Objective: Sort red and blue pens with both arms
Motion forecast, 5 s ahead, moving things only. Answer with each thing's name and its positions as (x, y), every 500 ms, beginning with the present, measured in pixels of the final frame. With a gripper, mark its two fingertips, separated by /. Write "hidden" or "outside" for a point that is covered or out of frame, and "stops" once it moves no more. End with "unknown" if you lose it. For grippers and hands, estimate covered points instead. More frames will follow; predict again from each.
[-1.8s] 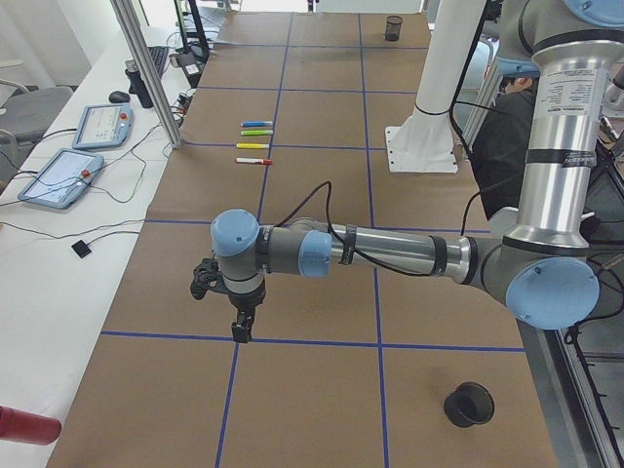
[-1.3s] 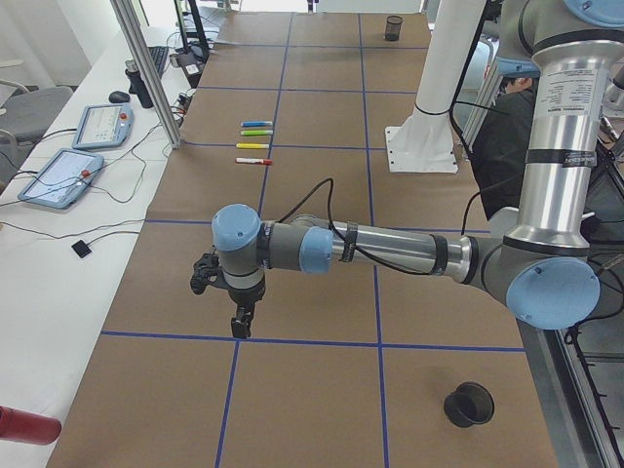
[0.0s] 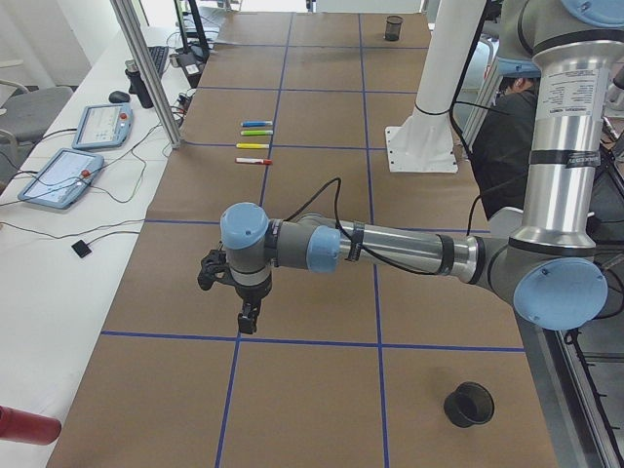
robot's left gripper: (244, 320)/(256, 288) (214, 264)/(231, 238) (206, 209)/(222, 188) (227, 166)/(239, 148) (250, 152)/(258, 137) (259, 163)/(266, 149) (261, 164)/(266, 154) (259, 165)/(262, 155) stops
robot's right gripper: (306, 15)/(311, 8) (296, 22)/(298, 15) (295, 32)/(296, 25) (294, 34)/(294, 28) (294, 38)/(294, 31) (292, 38)/(292, 32) (287, 41)/(288, 34) stops

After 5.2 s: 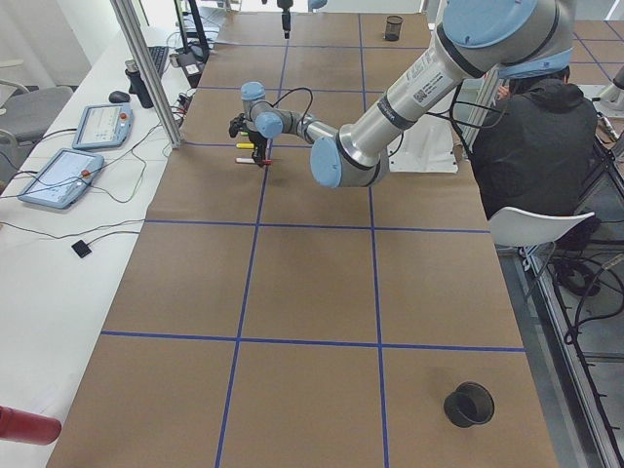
red-capped white pen: (253, 161) (244, 157) (234, 158) (220, 171) (207, 184) (205, 200) (204, 209) stops
robot's left gripper: (260, 167)/(263, 160) (259, 162)/(260, 160) (241, 160)/(242, 158) (227, 169)/(228, 165) (217, 186)/(218, 183) (215, 213)/(216, 208) (214, 214)/(215, 210) (215, 212)/(216, 208) stops
robot's right gripper: (287, 43)/(288, 37) (287, 43)/(288, 37) (281, 46)/(282, 39) (267, 73)/(268, 64) (257, 100)/(259, 89) (256, 116)/(258, 105) (260, 127)/(262, 116) (264, 131)/(265, 121) (264, 131)/(265, 123) stops

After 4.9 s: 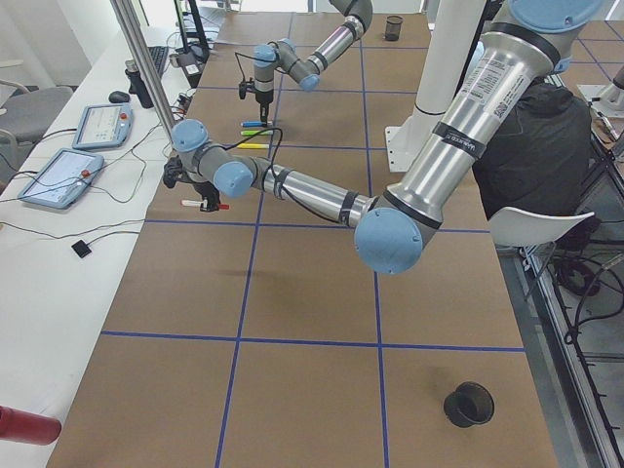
red-capped white pen: (206, 205) (198, 214) (190, 224) (183, 241) (177, 266) (171, 290) (204, 316) (269, 335) (335, 354) hidden hidden
blue pen: (256, 124) (253, 105) (249, 86) (250, 65) (256, 41) (261, 18) (278, 14) (301, 9) (325, 4) (338, 3) (345, 3)
robot's left gripper: (216, 210)/(217, 205) (215, 210)/(217, 205) (208, 218)/(209, 213) (190, 246)/(192, 241) (177, 271)/(180, 266) (180, 294)/(184, 290) (224, 339)/(226, 333) (286, 359)/(286, 352) (361, 353)/(358, 346) (424, 352)/(419, 346) (461, 347)/(454, 343)
robot's right gripper: (264, 130)/(264, 126) (258, 123)/(258, 121) (252, 97)/(253, 94) (258, 70)/(258, 67) (259, 42)/(258, 39) (268, 23)/(267, 20) (290, 18)/(289, 15) (319, 12)/(318, 10) (335, 9)/(335, 7) (347, 6)/(348, 4) (352, 8)/(353, 6)

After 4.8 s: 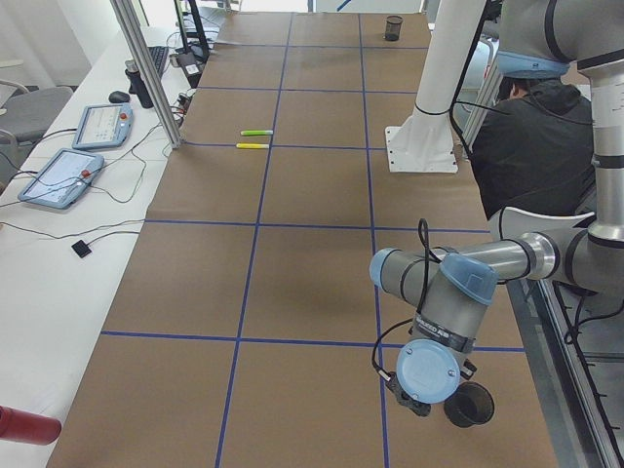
red-capped white pen: hidden hidden (475, 369) (475, 374) (476, 381) (477, 387) hidden hidden (467, 399) stops
blue pen: (345, 3) (345, 4) (344, 5) (344, 5) (344, 6) (343, 6) (343, 6) (343, 5) (347, 4) (359, 4) (371, 4)
robot's left gripper: (446, 347)/(439, 342) (473, 350)/(466, 347) (484, 354)/(477, 351) (481, 363)/(474, 361) (485, 366)/(478, 364) (487, 368)/(480, 367) (482, 374)/(471, 371) (471, 386)/(433, 376) (403, 394)/(363, 369) (324, 357)/(294, 321) (281, 330)/(260, 290)
robot's right gripper: (352, 7)/(353, 5) (351, 9)/(352, 7) (350, 10)/(351, 9) (349, 11)/(350, 9) (349, 11)/(350, 9) (349, 11)/(350, 9) (348, 11)/(350, 9) (347, 10)/(348, 8) (350, 9)/(351, 7) (364, 9)/(365, 8) (377, 10)/(378, 8)

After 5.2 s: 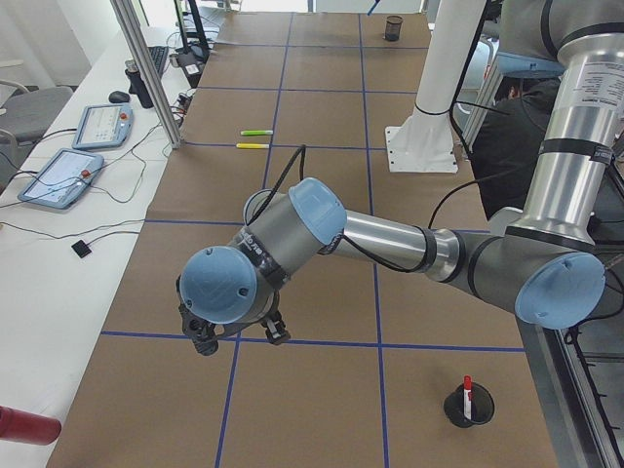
blue pen: (375, 4) (386, 3) (395, 4) (399, 6) (400, 9) (399, 13) (398, 17) (396, 21) (394, 26) stops
robot's left gripper: (278, 322)/(258, 281) (275, 313)/(255, 272) (275, 305)/(255, 265) (274, 301)/(254, 261) (274, 299)/(254, 258) (274, 299)/(254, 259) (275, 300)/(254, 259) (274, 300)/(254, 259) (270, 302)/(254, 261) (254, 304)/(249, 262) (239, 295)/(240, 257)
robot's right gripper: (380, 9)/(381, 8) (392, 5)/(393, 4) (401, 6)/(402, 6) (404, 9)/(405, 8) (403, 10)/(405, 9) (403, 14)/(405, 14) (403, 17)/(405, 16) (392, 16)/(396, 13) (358, 7)/(364, 1) outside outside

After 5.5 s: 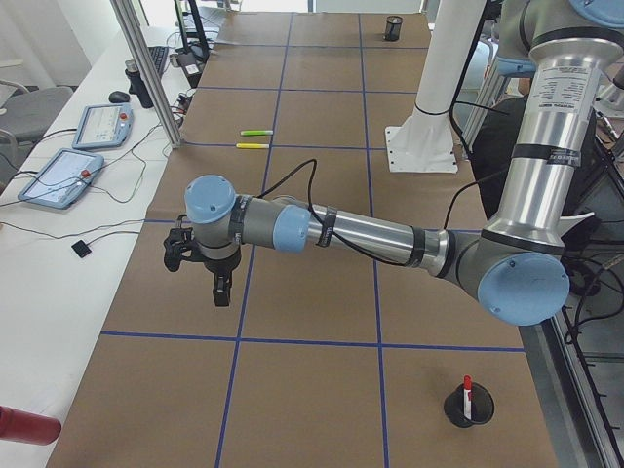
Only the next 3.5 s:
robot's left gripper: (226, 301)/(229, 266) (229, 324)/(233, 290) (240, 333)/(243, 298) stops
robot's right gripper: outside (299, 4)/outside (296, 11)/(299, 5) (295, 17)/(298, 11) stops

